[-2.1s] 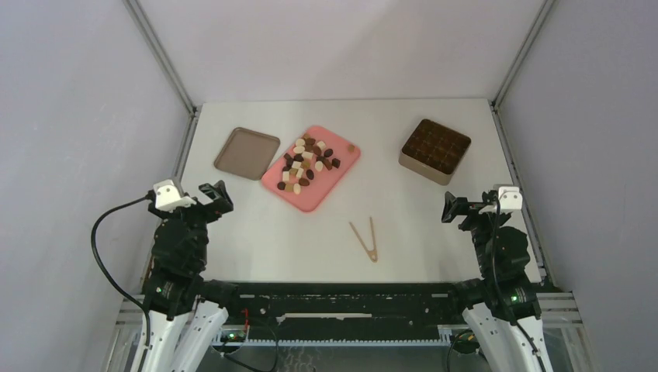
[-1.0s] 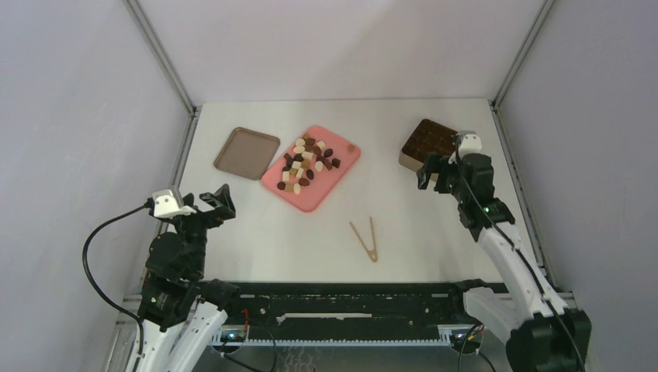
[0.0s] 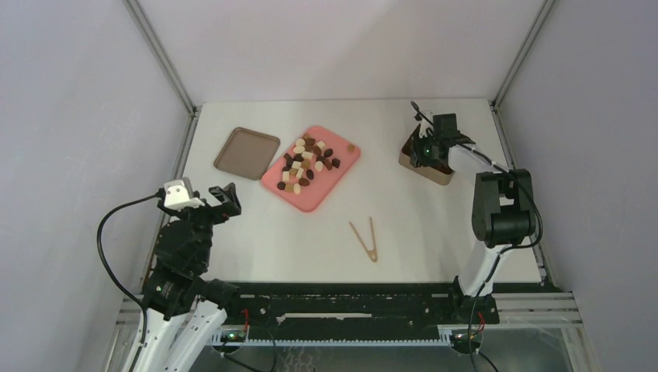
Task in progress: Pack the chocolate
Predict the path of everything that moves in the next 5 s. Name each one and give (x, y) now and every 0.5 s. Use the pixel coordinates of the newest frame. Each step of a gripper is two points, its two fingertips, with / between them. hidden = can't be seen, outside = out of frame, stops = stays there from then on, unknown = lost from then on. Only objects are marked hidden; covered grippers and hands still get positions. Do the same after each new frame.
square chocolate box with brown insert: (435, 152) (418, 170) (383, 187) (370, 191) stops
robot's left gripper: (200, 190)/(232, 182) (201, 189)/(234, 182) (202, 189)/(234, 183) (202, 189)/(234, 183) (204, 189)/(236, 183) (215, 191)/(246, 187) (224, 195)/(254, 193) (231, 198)/(260, 196) (234, 198)/(263, 197) stops
robot's right gripper: (411, 161)/(420, 159) (395, 168)/(395, 168) (363, 193)/(363, 193) (348, 204)/(348, 204) (344, 197)/(350, 190) (356, 222)/(368, 216) (360, 238)/(373, 235) (361, 238)/(368, 237) (361, 239)/(368, 238) (350, 248)/(358, 245) (349, 247)/(349, 247)

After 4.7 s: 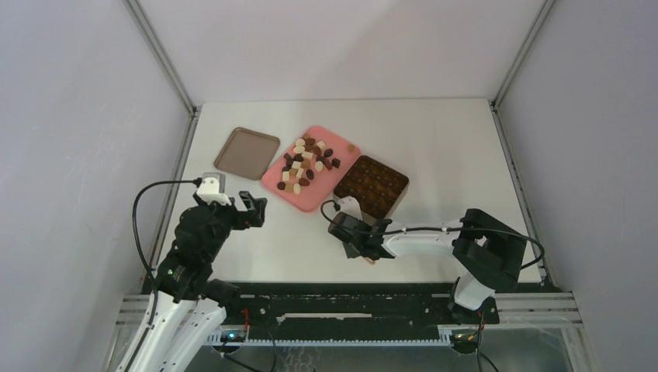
wooden tongs: (360, 244) (352, 248) (335, 218) (329, 191) (323, 174) (316, 174) (313, 176) (311, 181) (308, 185) (305, 189) (304, 192)
robot's left gripper: (236, 198)/(265, 198) (240, 199)/(269, 200) (259, 200)/(282, 201) (283, 199)/(300, 197) (305, 193)/(316, 190) (316, 189)/(321, 186) (323, 188)/(325, 186) (318, 191)/(320, 191) (305, 196)/(310, 197) (304, 204)/(310, 207) (301, 204)/(308, 208)
robot's right gripper: (348, 247)/(353, 245) (346, 244)/(346, 244) (332, 210)/(332, 210) (330, 184)/(330, 184) (321, 169)/(321, 169) (315, 168)/(315, 168) (312, 169)/(312, 169) (313, 176)/(315, 176) (315, 173)/(326, 174) (314, 176)/(326, 181) (316, 177)/(321, 179)

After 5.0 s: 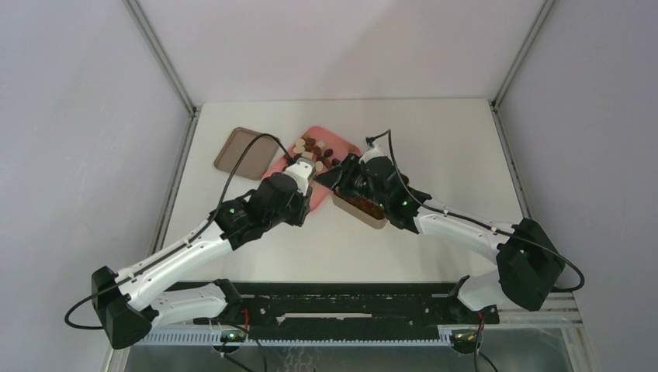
robot's left gripper: (301, 204)/(309, 208) (290, 196)/(313, 205) (281, 183)/(310, 188) (296, 188)/(320, 196) (300, 189)/(320, 196) (301, 187)/(319, 193) (301, 187)/(315, 192) (304, 188)/(314, 191) (302, 190)/(314, 194) (299, 191)/(315, 194) (297, 193)/(313, 194)

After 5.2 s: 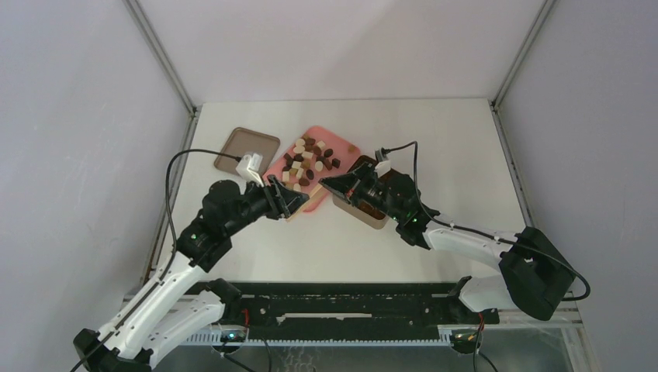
wooden tongs: (304, 202) (303, 200) (301, 201) (297, 202) (296, 202) (296, 202) (295, 203) (293, 203) (283, 203) (281, 198) (285, 188)
robot's left gripper: (297, 194)/(308, 195) (303, 202)/(312, 204) (297, 199)/(313, 197) (305, 199)/(313, 189) (308, 196)/(312, 188) (306, 198)/(311, 191) (305, 199)/(309, 195) (298, 200)/(304, 198) (284, 203)/(293, 204) (279, 203)/(289, 204) (284, 199)/(293, 200)
robot's right gripper: (321, 180)/(321, 180) (320, 179)/(320, 179) (317, 177)/(317, 177) (313, 176)/(313, 176) (311, 176)/(311, 176) (312, 175)/(312, 175) (311, 177)/(311, 177) (313, 180)/(315, 181) (343, 175)/(355, 174) (417, 173)/(443, 174) (456, 186)/(491, 190)

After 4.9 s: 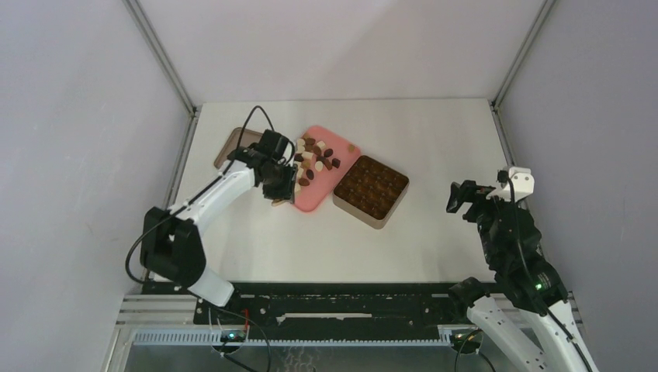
wooden tongs: (285, 189) (288, 186) (290, 185) (291, 184) (293, 184) (293, 188) (294, 187) (292, 185) (324, 173) (344, 172) (351, 176)
white oval chocolate: (297, 189) hidden hidden hidden hidden hidden hidden hidden (338, 160) (358, 161) (360, 174)
robot's left gripper: (283, 200)/(292, 201) (286, 193)/(295, 193) (286, 195)/(296, 196) (289, 194)/(299, 195) (290, 196)/(299, 196) (290, 200)/(299, 201) (292, 198)/(299, 198) (291, 195)/(299, 196) (325, 175)/(332, 177) (344, 174)/(350, 177) (351, 177)/(357, 180)
robot's right gripper: (455, 183)/(489, 187) (470, 191)/(505, 199) stops

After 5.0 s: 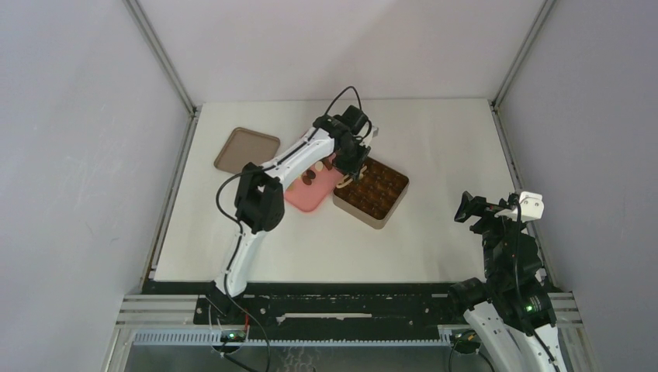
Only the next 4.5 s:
wooden tongs: (352, 177) (344, 174) (335, 185) (346, 191) (350, 192) (351, 191) (349, 192) (347, 189) stops
robot's left gripper: (351, 178)/(356, 180) (344, 173)/(350, 176) (335, 186)/(341, 190) (348, 192)/(354, 197) (353, 191)/(359, 195) (354, 188)/(361, 192) (348, 187)/(359, 194) (342, 188)/(355, 197) (341, 184)/(355, 193) (341, 182)/(356, 191)
robot's right gripper: (467, 192)/(501, 200) (452, 193)/(486, 196) (411, 177)/(433, 184) (379, 165)/(391, 179) (362, 168)/(370, 180) (357, 172)/(359, 177) stops

